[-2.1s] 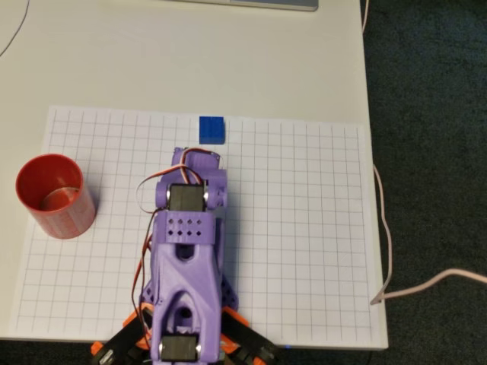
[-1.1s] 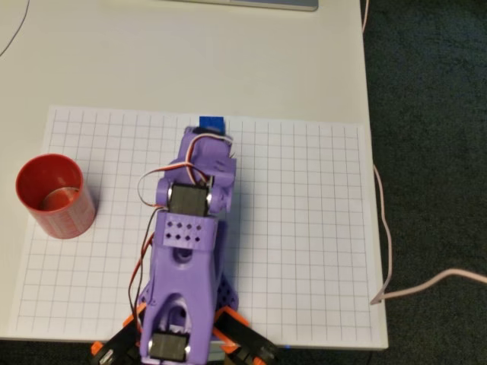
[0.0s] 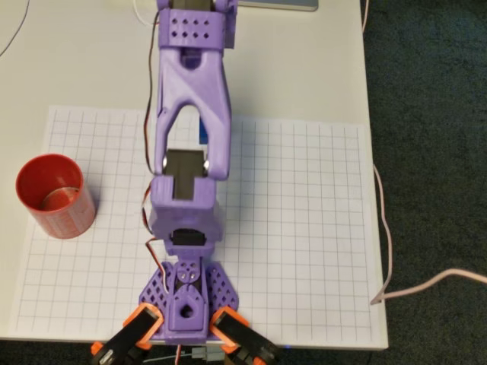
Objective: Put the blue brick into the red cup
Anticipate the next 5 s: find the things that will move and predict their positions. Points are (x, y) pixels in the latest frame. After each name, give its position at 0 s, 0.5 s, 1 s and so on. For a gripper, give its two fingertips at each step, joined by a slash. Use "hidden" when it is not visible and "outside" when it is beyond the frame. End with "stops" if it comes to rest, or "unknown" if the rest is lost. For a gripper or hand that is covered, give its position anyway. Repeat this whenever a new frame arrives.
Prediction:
gripper: (199, 77)/(199, 77) (203, 100)/(203, 100) (198, 124)/(198, 124) (201, 122)/(203, 113) (200, 131)/(204, 69) (204, 152)/(211, 95) (207, 156)/(214, 117) (209, 152)/(213, 136) (234, 73)/(239, 53) (201, 53)/(205, 31) (92, 98)/(88, 76)

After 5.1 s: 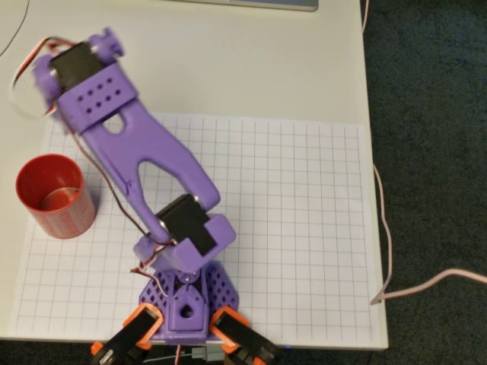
gripper: (71, 114)/(65, 91) (31, 161)/(18, 137) (53, 186)/(41, 164) (54, 193)/(9, 111) (60, 196)/(25, 133) (52, 181)/(52, 181) (158, 42)/(158, 42) (206, 54)/(206, 54) (195, 92)/(195, 92) (197, 170)/(197, 170) (197, 169)/(197, 169)

